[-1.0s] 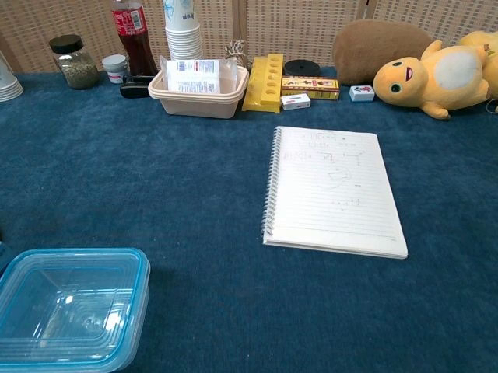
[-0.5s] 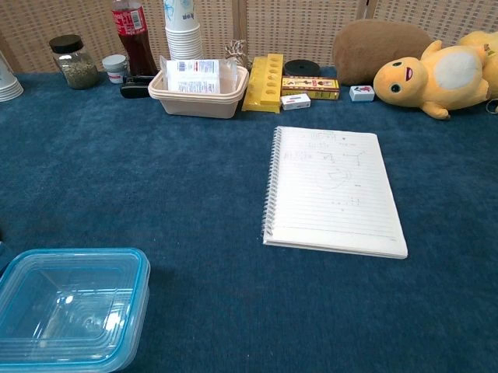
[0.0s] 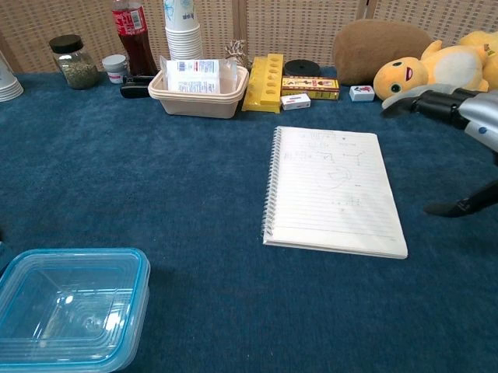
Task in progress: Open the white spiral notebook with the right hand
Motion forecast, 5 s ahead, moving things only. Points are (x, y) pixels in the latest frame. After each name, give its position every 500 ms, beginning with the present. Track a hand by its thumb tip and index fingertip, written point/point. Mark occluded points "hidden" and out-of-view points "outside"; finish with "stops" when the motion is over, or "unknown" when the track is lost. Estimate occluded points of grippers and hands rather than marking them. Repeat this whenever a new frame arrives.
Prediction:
white spiral notebook: (331, 190) (331, 190) (331, 190) (331, 190) (318, 188) (306, 181) (301, 173) (297, 168) (275, 166) (263, 158) (253, 151)
silver five-fingered robot hand: (426, 209)/(382, 115) (405, 221)/(357, 138) (406, 240)/(355, 162) (407, 244)/(355, 167) (385, 239)/(331, 159) (361, 216)/(315, 129) (345, 178)/(318, 79) (320, 155)/(307, 45) (258, 124)/(257, 6) (224, 104)/(221, 1) (191, 97)/(180, 0)

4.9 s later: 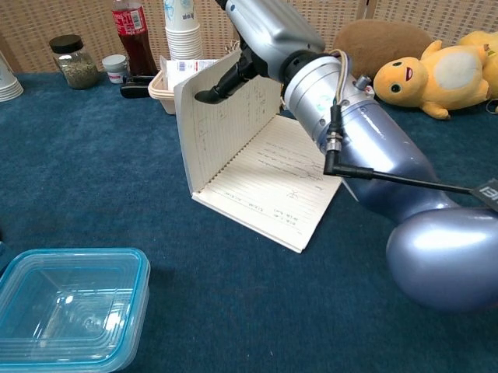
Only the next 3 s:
white spiral notebook: (254, 152) (247, 148) (233, 143) stops
silver five-fingered robot hand: (195, 96)/(185, 0) (175, 102)/(158, 0) (168, 97)/(156, 0) (255, 106)/(237, 1) (349, 116)/(325, 6) (453, 130)/(427, 22) outside

